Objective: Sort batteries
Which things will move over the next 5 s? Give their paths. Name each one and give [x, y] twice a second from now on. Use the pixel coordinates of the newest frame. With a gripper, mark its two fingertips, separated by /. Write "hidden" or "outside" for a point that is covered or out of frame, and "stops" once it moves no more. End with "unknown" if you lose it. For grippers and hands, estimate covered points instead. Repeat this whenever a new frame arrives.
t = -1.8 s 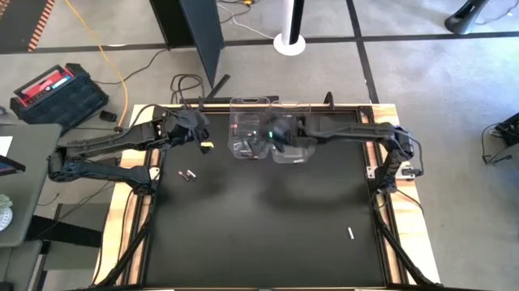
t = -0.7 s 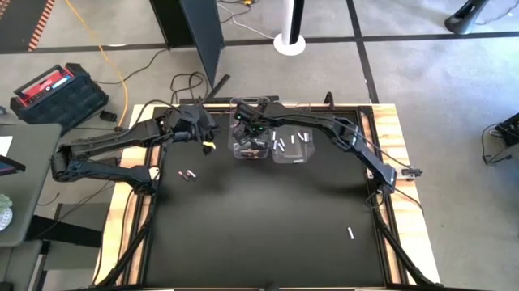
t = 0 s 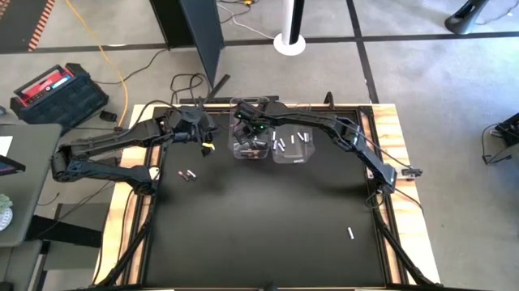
right gripper: [242, 145]/[237, 139] [243, 143]/[237, 137] [263, 144]/[257, 137] [312, 216]/[307, 209] [352, 239]/[343, 238] [354, 236]/[344, 237] [355, 233]/[345, 235] [355, 232]/[346, 234] [353, 233]/[347, 234] [351, 228]/[346, 230] [342, 211]/[337, 213]

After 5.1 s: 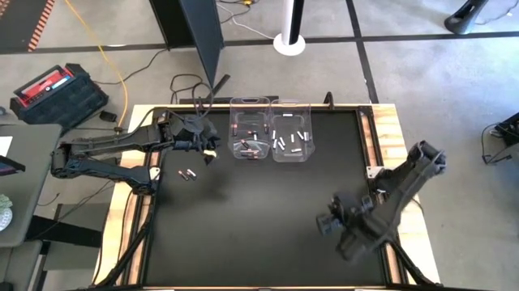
left gripper: [217, 144]/[217, 134] [215, 140]/[215, 131] [204, 135]/[204, 126] [201, 131]/[200, 122] [202, 129]/[201, 120] [204, 129]/[202, 120] [204, 129]/[202, 120] [204, 129]/[202, 120] [203, 131]/[201, 122] [200, 135]/[200, 126] [196, 135]/[199, 126]
right gripper: [340, 207]/[336, 209] [289, 161]/[288, 158] [279, 137]/[276, 133] [283, 132]/[280, 129] [288, 131]/[284, 128] [290, 132]/[287, 128] [291, 136]/[289, 132] [291, 131]/[285, 127] [290, 125]/[282, 120] [311, 132]/[303, 126] [321, 162]/[316, 154]

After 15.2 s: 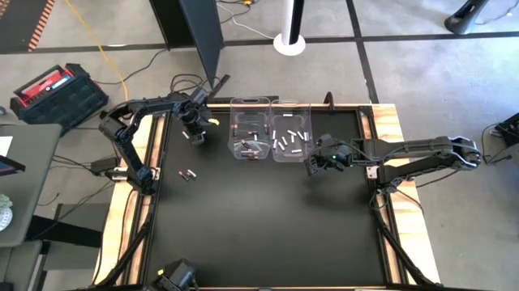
white battery: [202, 133] hidden hidden hidden hidden hidden [288, 145] [288, 145] [290, 144] stops
left gripper: [199, 135]/[203, 131] [200, 135]/[204, 131] [201, 130]/[205, 126] [231, 122]/[235, 119] [263, 119]/[267, 117] [284, 141]/[287, 137] [286, 147]/[289, 143] [285, 148]/[290, 142] [277, 136]/[284, 130] [250, 111]/[259, 107] [210, 109]/[219, 105]

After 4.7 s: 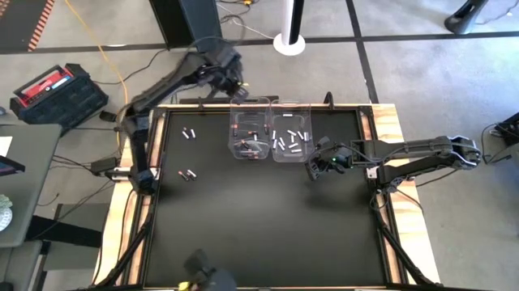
white battery: [186, 134] [186, 134] [186, 134] [186, 134] [186, 134] [186, 134] [183, 137] [178, 143] [174, 149] stops
left gripper: [232, 99]/[241, 95] [191, 118]/[200, 113] [184, 127]/[193, 122] [180, 129]/[191, 123] [184, 130]/[194, 125] [187, 133]/[197, 128] [187, 136]/[198, 131] [189, 137]/[199, 132] [191, 137]/[198, 133] stops

